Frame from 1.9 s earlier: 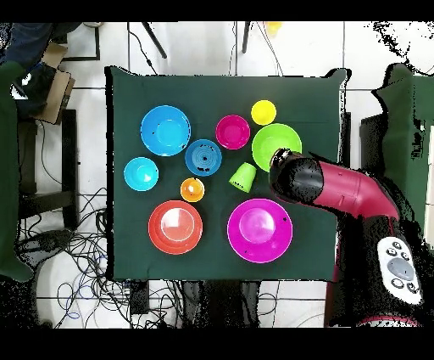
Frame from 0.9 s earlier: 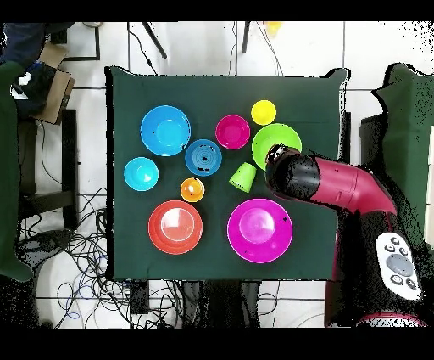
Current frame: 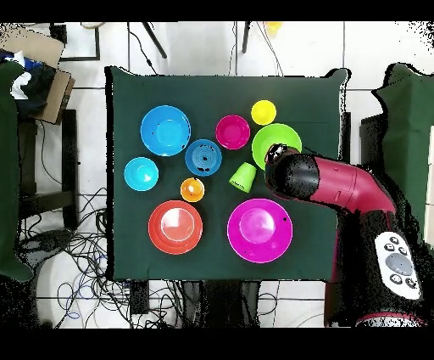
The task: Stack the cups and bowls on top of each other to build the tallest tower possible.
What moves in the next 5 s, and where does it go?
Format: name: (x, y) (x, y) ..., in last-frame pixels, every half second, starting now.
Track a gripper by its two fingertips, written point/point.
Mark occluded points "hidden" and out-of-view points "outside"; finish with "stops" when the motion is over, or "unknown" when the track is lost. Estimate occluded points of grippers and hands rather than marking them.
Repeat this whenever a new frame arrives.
gripper: (283, 150)/(296, 156) (278, 148)/(291, 154) (264, 149)/(277, 155) (250, 156)/(264, 161) (247, 159)/(260, 163) (227, 163)/(241, 168) (209, 167)/(223, 173) (213, 168)/(227, 174) (217, 170)/(230, 177) (220, 169)/(233, 176) (221, 169)/(233, 176)

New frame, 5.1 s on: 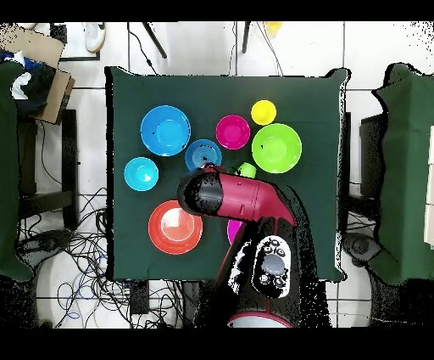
gripper: (221, 170)/(233, 176) (221, 172)/(233, 179) (214, 173)/(227, 181) (208, 176)/(222, 184) (190, 175)/(204, 183) (180, 175)/(194, 183) (187, 177)/(201, 185) (197, 177)/(210, 186) (209, 176)/(221, 185) stops

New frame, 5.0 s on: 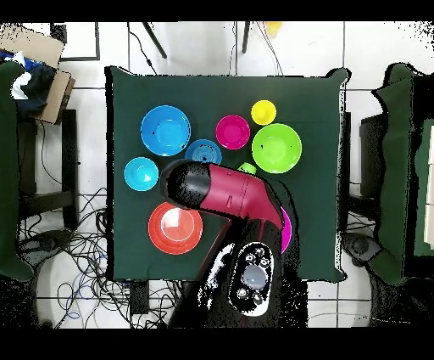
gripper: (207, 175)/(219, 183) (200, 174)/(212, 182) (194, 173)/(206, 181) (198, 171)/(210, 179) (207, 160)/(218, 168) (211, 155)/(223, 163) (212, 152)/(223, 160) (206, 149)/(218, 157) (192, 153)/(204, 161) (192, 159)/(204, 167) (193, 162)/(206, 170)

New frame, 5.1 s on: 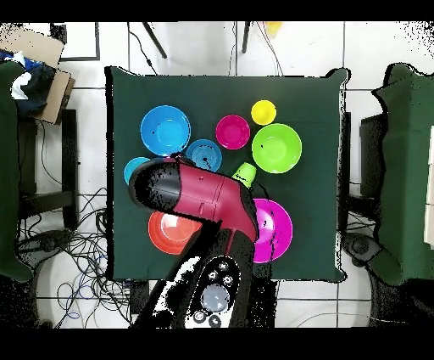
gripper: (193, 162)/(206, 171) (195, 165)/(208, 174) (197, 166)/(209, 175) (199, 164)/(211, 173) (201, 167)/(213, 175) (205, 171)/(216, 179) (209, 174)/(220, 181) (213, 172)/(224, 180) (210, 170)/(221, 178) (197, 171)/(209, 179) (197, 171)/(209, 180)

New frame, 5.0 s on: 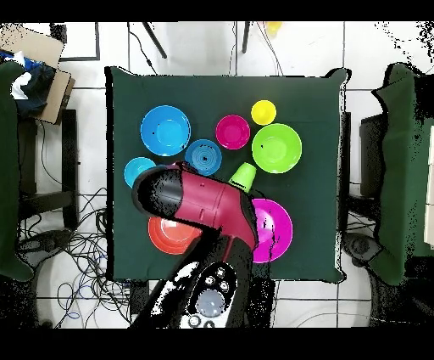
gripper: (198, 172)/(210, 181) (211, 186)/(223, 196) (211, 192)/(222, 203) (206, 193)/(218, 203) (208, 184)/(219, 194) (213, 182)/(224, 191) (214, 188)/(225, 196) (218, 189)/(229, 198) (220, 188)/(230, 197) (212, 187)/(223, 196) (200, 204)/(212, 215)

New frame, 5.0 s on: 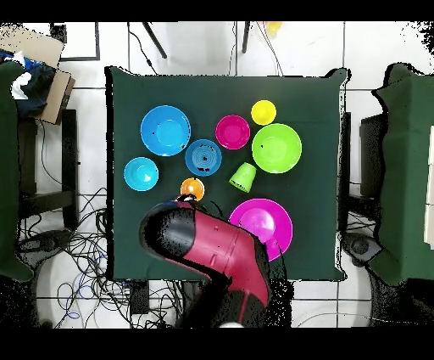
gripper: (200, 204)/(212, 214) (197, 218)/(210, 230) (202, 218)/(215, 230) (200, 221)/(213, 232) (197, 222)/(211, 233) (199, 225)/(212, 236) (204, 223)/(217, 234) (212, 214)/(225, 225) (226, 204)/(239, 214) (233, 201)/(245, 210) (232, 193)/(244, 201)

